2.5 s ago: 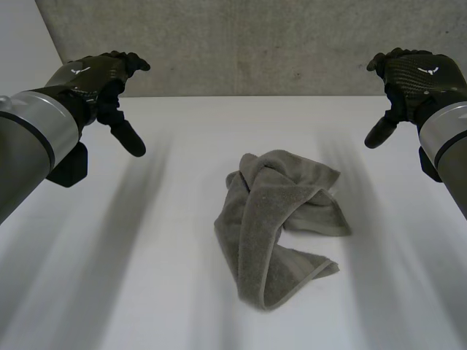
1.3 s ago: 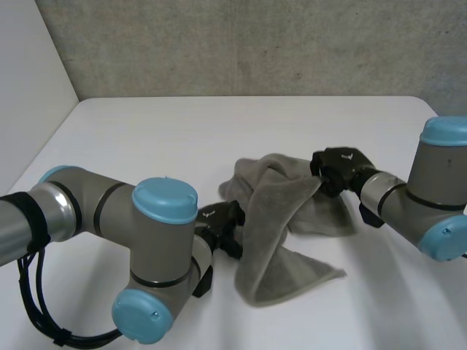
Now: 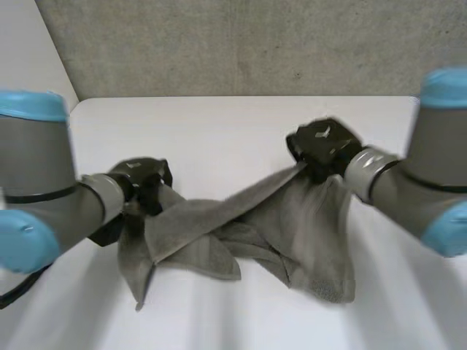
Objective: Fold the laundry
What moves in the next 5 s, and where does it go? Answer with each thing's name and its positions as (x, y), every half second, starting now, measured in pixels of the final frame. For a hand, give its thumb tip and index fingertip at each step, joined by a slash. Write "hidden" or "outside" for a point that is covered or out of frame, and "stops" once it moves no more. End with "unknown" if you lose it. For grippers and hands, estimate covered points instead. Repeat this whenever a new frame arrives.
gray towel: (247, 233) (247, 230) (250, 230) (259, 222) (255, 222) (257, 224) (255, 183) (241, 66) (243, 198) (246, 196) (250, 200)
left hand: (158, 212)/(169, 184) (169, 242)/(183, 184) (184, 267)/(196, 197) (176, 214)/(169, 154) (188, 221)/(190, 171) (198, 215)/(196, 166) (175, 180)/(178, 160) outside (137, 242)/(153, 210) (149, 254)/(161, 190) (152, 267)/(160, 210)
right hand: (314, 177)/(298, 159) (320, 174)/(306, 154) (323, 176)/(310, 156) (324, 176)/(311, 155) (323, 178)/(310, 157) (322, 182)/(308, 160) (321, 180)/(307, 160) outside (330, 255)/(304, 226) (342, 236)/(326, 208) (368, 213)/(355, 187)

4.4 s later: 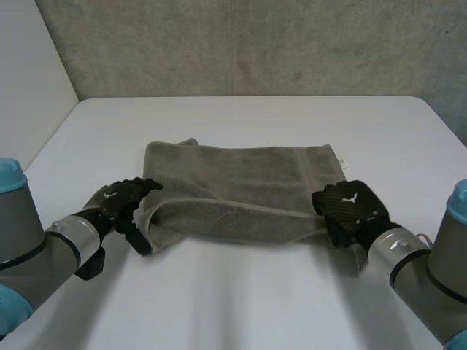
gray towel: (244, 195) (250, 200) (250, 200) (250, 200) (251, 199) (252, 199) (252, 199) (251, 199) (251, 199) (255, 191) (261, 190)
left hand: (147, 252)/(161, 187) (154, 265)/(161, 201) (144, 275)/(157, 247) (155, 264)/(168, 231) (162, 254)/(173, 218) (165, 244)/(174, 214) (164, 236)/(173, 220) (159, 231)/(169, 210) (166, 248)/(185, 201) (202, 294)/(235, 224) (201, 277)/(215, 212)
right hand: (336, 242)/(319, 213) (367, 214)/(354, 187) (374, 209)/(362, 184) (371, 212)/(359, 186) (370, 214)/(357, 188) (368, 216)/(355, 190) (367, 217)/(354, 191) (367, 218)/(354, 192) (369, 214)/(357, 188) (367, 178)/(354, 150) (359, 171)/(343, 141)

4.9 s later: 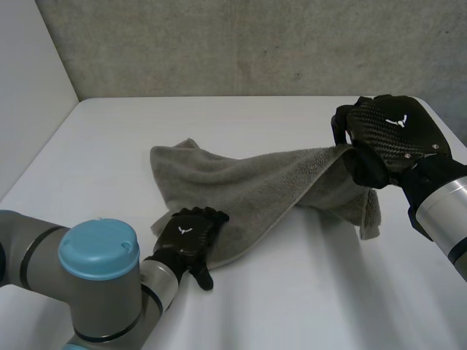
gray towel: (258, 192) (270, 182) (281, 162) (264, 115) (248, 68) (254, 152) (281, 146) (269, 171) (252, 182) (223, 222) (212, 4)
left hand: (209, 287)/(228, 218) (170, 238)/(166, 187) (128, 162)/(133, 144) outside outside (123, 194)/(128, 160) (193, 218)/(202, 146) (202, 216)/(198, 159) (117, 168)/(119, 144) (93, 160)/(104, 137) outside
right hand: (358, 175)/(341, 144) (363, 157)/(349, 129) (371, 109)/(354, 83) outside outside (328, 168)/(301, 140) (336, 117)/(301, 74) (321, 102)/(274, 47) (350, 133)/(314, 86) (347, 199)/(315, 174) outside

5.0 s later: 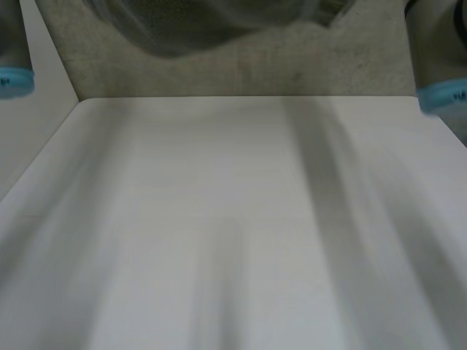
gray towel: (212, 4) (236, 173) (228, 179) (228, 179) (228, 178) (228, 178) (228, 177) (226, 171) (227, 178) (227, 183) (222, 181)
left hand: outside (133, 211)/(137, 193) (107, 201)/(115, 182) (107, 207)/(115, 188) (107, 207)/(114, 188) (107, 207)/(114, 188) (107, 207)/(114, 188) (107, 207)/(112, 187) (95, 205)/(101, 183) (89, 198)/(96, 175) (102, 170)/(112, 147)
right hand: outside (310, 210)/(287, 184) (352, 223)/(331, 186) (346, 234)/(333, 190) (344, 228)/(339, 193) (335, 225)/(328, 196) (333, 225)/(331, 196) (349, 204)/(344, 186) (361, 197)/(355, 168) (349, 198)/(340, 154) (258, 225)/(242, 160)

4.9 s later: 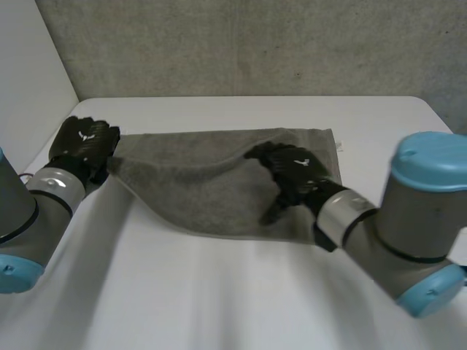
gray towel: (223, 182) (220, 177) (215, 173) (214, 167) (221, 168) (230, 173) (239, 179) (239, 191) (238, 203) stops
left hand: (102, 176)/(113, 153) (99, 144)/(108, 123) (85, 127)/(92, 109) (85, 133)/(90, 118) (98, 175)/(104, 159) (106, 201)/(114, 183) (113, 221)/(122, 201) (101, 210)/(111, 190) (89, 198)/(100, 179) (89, 188)/(99, 156) (96, 179)/(104, 124)
right hand: (264, 222)/(246, 155) (234, 240)/(225, 178) (243, 236)/(239, 197) (315, 216)/(316, 197) (347, 183)/(344, 168) (374, 176)/(370, 162) (402, 176)/(399, 164) (391, 183)/(379, 168) (380, 190)/(360, 172) (375, 183)/(354, 152) (374, 168)/(357, 117)

